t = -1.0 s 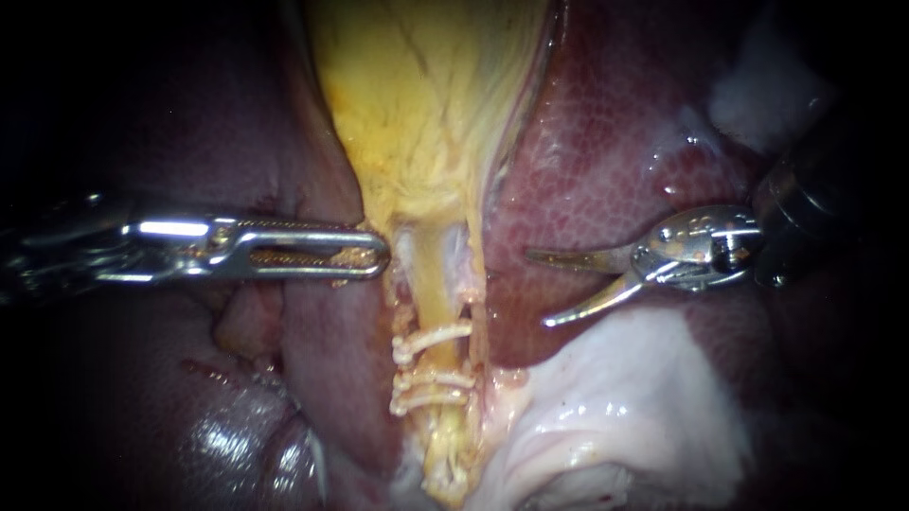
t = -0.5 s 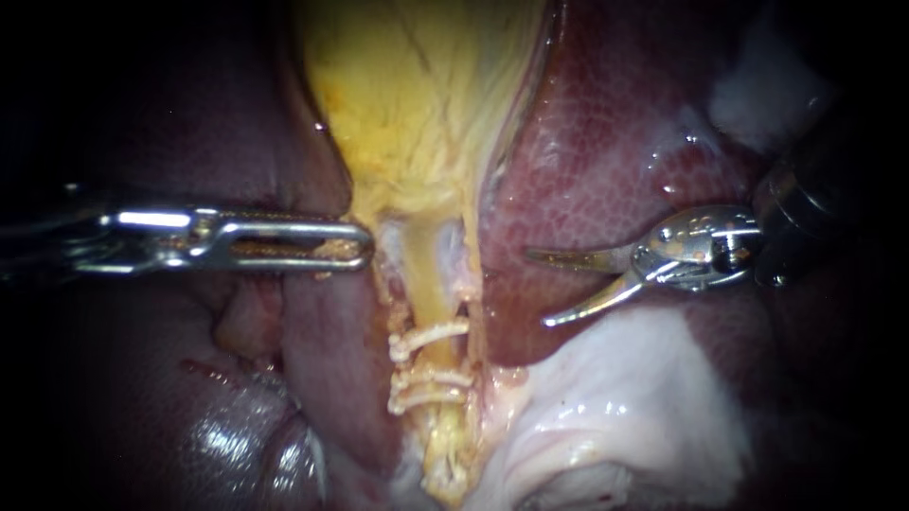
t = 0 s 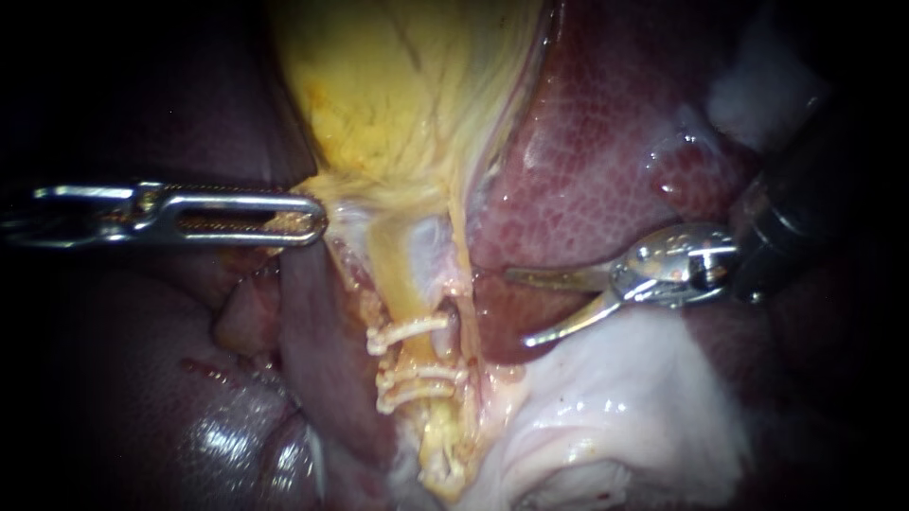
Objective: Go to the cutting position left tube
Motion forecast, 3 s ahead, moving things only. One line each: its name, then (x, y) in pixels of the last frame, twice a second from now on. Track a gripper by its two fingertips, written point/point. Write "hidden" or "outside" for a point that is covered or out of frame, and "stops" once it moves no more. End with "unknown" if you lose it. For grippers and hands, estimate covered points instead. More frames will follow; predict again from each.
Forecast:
right gripper: (504, 273)/(524, 342) (441, 317)/(451, 381) (434, 329)/(432, 389) (426, 334)/(416, 389) (409, 346)/(392, 398) (394, 344)/(367, 394) (384, 341)/(352, 390)

